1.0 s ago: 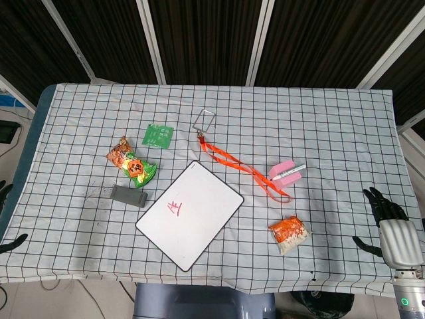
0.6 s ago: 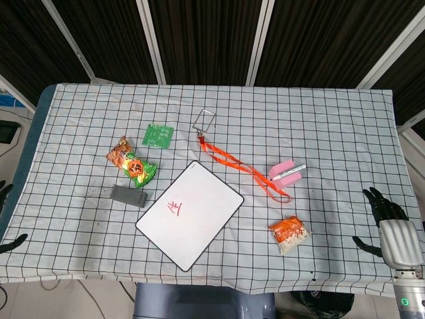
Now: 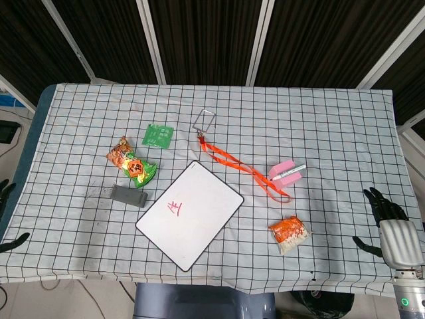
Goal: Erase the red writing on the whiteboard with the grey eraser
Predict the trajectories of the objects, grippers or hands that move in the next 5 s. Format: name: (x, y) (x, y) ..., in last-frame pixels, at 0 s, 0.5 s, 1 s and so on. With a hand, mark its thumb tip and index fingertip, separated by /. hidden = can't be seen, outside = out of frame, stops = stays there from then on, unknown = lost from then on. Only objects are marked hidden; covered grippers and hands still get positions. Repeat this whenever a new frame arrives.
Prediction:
grey eraser: (129, 196) (129, 196) (129, 196) (129, 196) (129, 196) (129, 196) (129, 196) (129, 196) (130, 196) (142, 194) (166, 193)
left hand: (29, 235)/(15, 185) (55, 226)/(56, 178) (83, 206)/(94, 169) (101, 206)/(113, 179) (114, 205)/(126, 182) (116, 205)/(128, 183) (119, 203)/(130, 184) (120, 203)/(132, 184) (121, 203)/(133, 185) (133, 201)/(146, 182) (155, 200)/(171, 181)

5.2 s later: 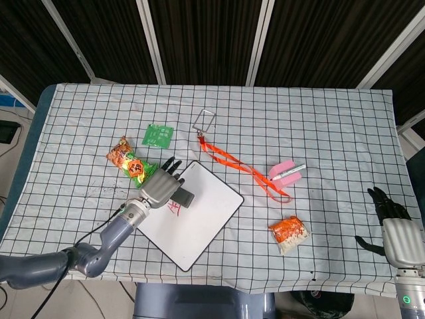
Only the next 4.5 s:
grey eraser: (177, 194) (179, 197) (169, 209) (170, 209) (172, 194) (159, 187) (139, 183) (101, 187) (98, 192) (100, 195)
left hand: (165, 200)/(183, 181) (167, 203)/(186, 185) (158, 215)/(175, 197) (159, 214)/(178, 197) (161, 200)/(180, 182) (149, 194)/(166, 175) (129, 192)/(144, 171) (93, 196)/(103, 175) (92, 201)/(100, 179) (94, 206)/(103, 181)

